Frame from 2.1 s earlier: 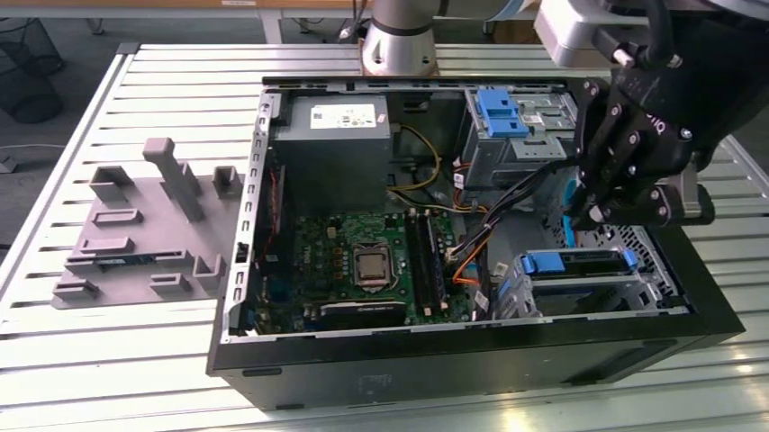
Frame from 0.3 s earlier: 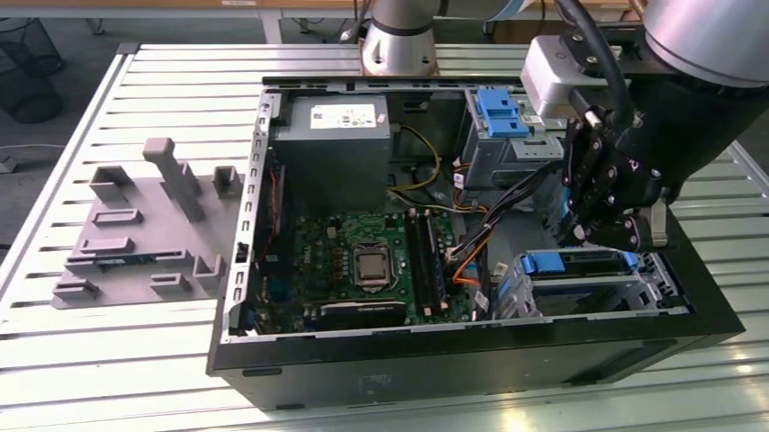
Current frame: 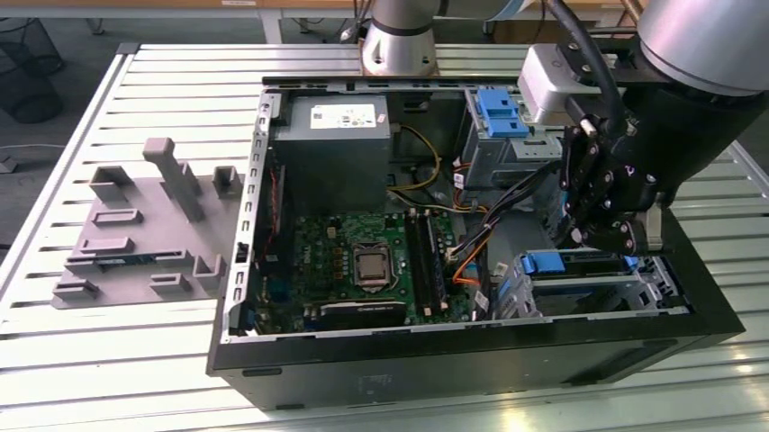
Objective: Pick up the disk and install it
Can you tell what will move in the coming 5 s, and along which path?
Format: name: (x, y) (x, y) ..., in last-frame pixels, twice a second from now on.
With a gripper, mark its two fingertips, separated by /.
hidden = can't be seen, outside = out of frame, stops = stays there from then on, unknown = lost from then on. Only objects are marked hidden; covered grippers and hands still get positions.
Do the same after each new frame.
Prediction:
red and black power cable: (570, 241) (569, 243) (570, 244) (573, 244) (580, 240) (580, 237) (580, 235) (580, 234) (580, 230) stops
black robot gripper: (565, 248)/(562, 236) (562, 250)/(560, 238) (564, 251)/(561, 239) (568, 252)/(566, 240) (578, 249)/(576, 237) (580, 243)/(577, 231) (580, 241)/(578, 229) (581, 240)/(578, 228) (581, 234)/(579, 222) (584, 226)/(582, 214) (590, 223)/(587, 211)

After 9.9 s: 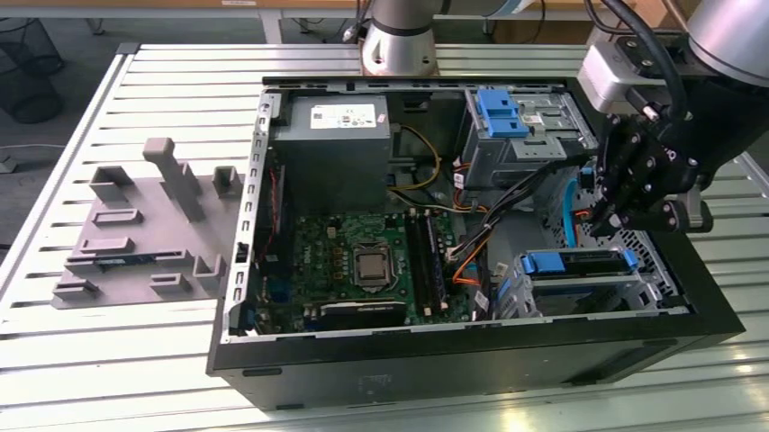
black robot gripper: (596, 235)/(592, 223) (596, 235)/(592, 223) (596, 236)/(592, 224) (596, 236)/(592, 224) (597, 242)/(593, 230) (598, 248)/(595, 236) (597, 251)/(594, 239) stops

